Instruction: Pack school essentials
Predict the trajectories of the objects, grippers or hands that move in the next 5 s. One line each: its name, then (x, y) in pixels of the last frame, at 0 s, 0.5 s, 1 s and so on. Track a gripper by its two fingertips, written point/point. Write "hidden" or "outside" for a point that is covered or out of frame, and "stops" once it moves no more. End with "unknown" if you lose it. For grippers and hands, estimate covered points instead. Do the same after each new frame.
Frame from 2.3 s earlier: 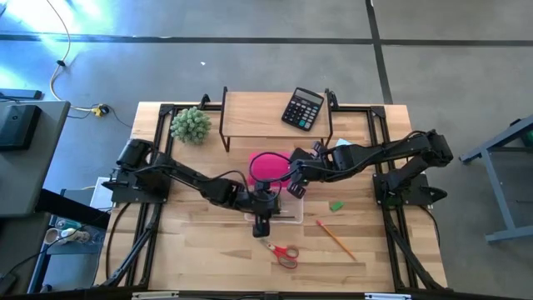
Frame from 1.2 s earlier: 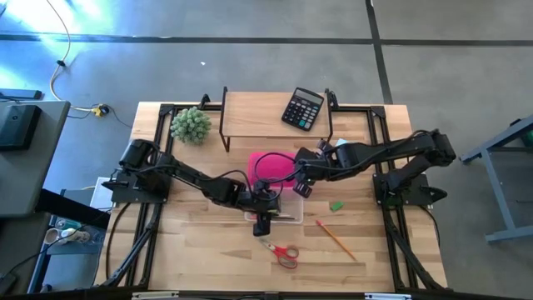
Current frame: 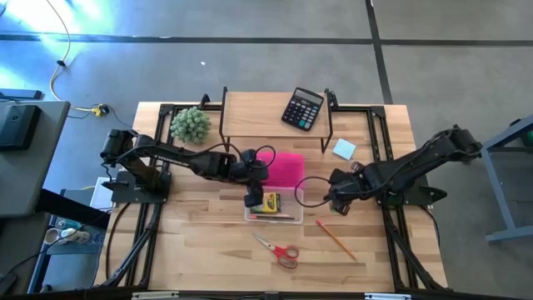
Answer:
robot's left gripper: (265, 177)/(266, 183) (265, 177)/(266, 183) (265, 177)/(266, 183) (264, 178)/(265, 183) (261, 178)/(262, 184) (260, 182)/(261, 187) (257, 181)/(257, 187) (255, 181)/(256, 187) (254, 181)/(255, 187) (249, 187)/(250, 192) (249, 194)/(249, 200)
robot's right gripper: (338, 194)/(342, 186) (336, 209)/(336, 199) (335, 211)/(335, 201) (338, 212)/(337, 204) (337, 211)/(337, 207) (336, 211)/(336, 207) (333, 211)/(333, 208) (327, 213)/(327, 210) (303, 210)/(303, 206) (291, 203)/(291, 200) (292, 205)/(293, 201)

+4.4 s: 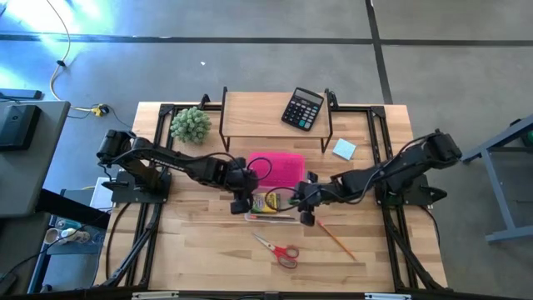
robot's left gripper: (250, 186)/(250, 192) (249, 193)/(249, 199) (248, 196)/(249, 201) (245, 196)/(245, 202) (238, 204)/(238, 210) (233, 213)/(233, 219) stops
robot's right gripper: (291, 203)/(291, 200) (292, 205)/(293, 202) (291, 207)/(293, 198) (287, 216)/(288, 206) (284, 227)/(286, 215) (281, 235)/(283, 225) (282, 244)/(283, 233) (288, 259)/(289, 248) (291, 263)/(293, 252) stops

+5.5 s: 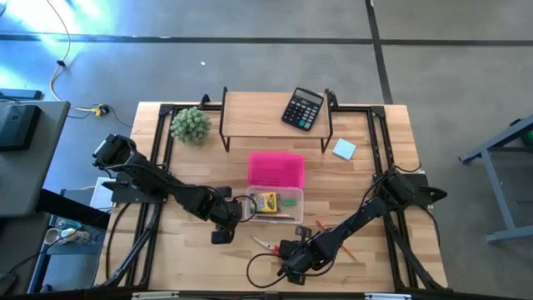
red-handled scissors: (279, 252) (280, 244) (281, 236) (282, 227) (279, 213) (276, 209) (275, 210) (275, 211) (275, 212) stops
robot's right gripper: (293, 260)/(293, 257) (293, 262)/(293, 259) (291, 256)/(291, 253) (298, 231)/(298, 228) (297, 213)/(296, 210) (295, 210)/(294, 208) (293, 211)/(292, 208) (294, 212)/(293, 209) (294, 213)/(292, 206) (295, 213)/(293, 205) (302, 200)/(301, 192)

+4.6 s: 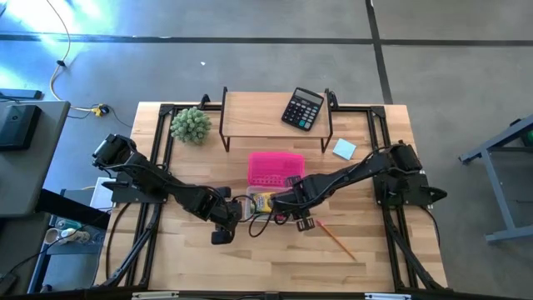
robot's right gripper: (295, 211)/(293, 203) (304, 197)/(303, 189) (316, 190)/(317, 181) (334, 178)/(337, 170) (346, 160)/(352, 153) (351, 148)/(363, 141) (344, 153)/(350, 151) stops

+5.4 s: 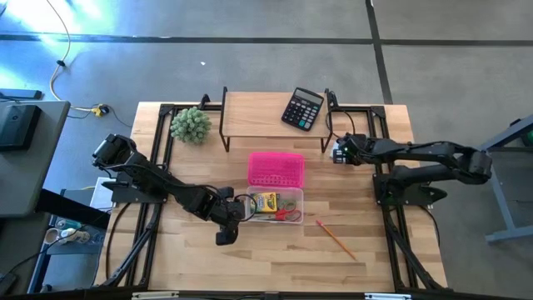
robot's left gripper: (237, 217)/(237, 223) (237, 217)/(237, 223) (237, 217)/(237, 223) (237, 217)/(237, 223) (237, 217)/(237, 223) (237, 217)/(237, 223) (237, 217)/(237, 223) (237, 217)/(237, 223) (237, 217)/(237, 223) (243, 220)/(243, 226) (257, 225)/(257, 231)
robot's right gripper: (348, 159)/(348, 159) (350, 172)/(350, 172) (350, 163)/(350, 163) (348, 162)/(348, 162) (342, 173)/(342, 173) (339, 185)/(339, 185) (338, 190)/(338, 190) (334, 186)/(335, 186) (336, 183)/(342, 177) stops

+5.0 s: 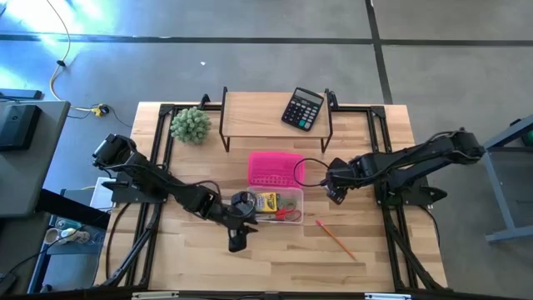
light blue sticky note pad: hidden hidden hidden hidden hidden (328, 184) (319, 186) (294, 197) (286, 204) stops
robot's right gripper: (335, 187)/(343, 177) (332, 189)/(344, 173) (333, 192)/(345, 177) (333, 194)/(345, 180) (335, 192)/(345, 183) (331, 195)/(340, 185) (317, 196)/(324, 184) (295, 209)/(299, 194) (290, 217)/(292, 202) (289, 217)/(292, 196) (292, 215)/(295, 194)

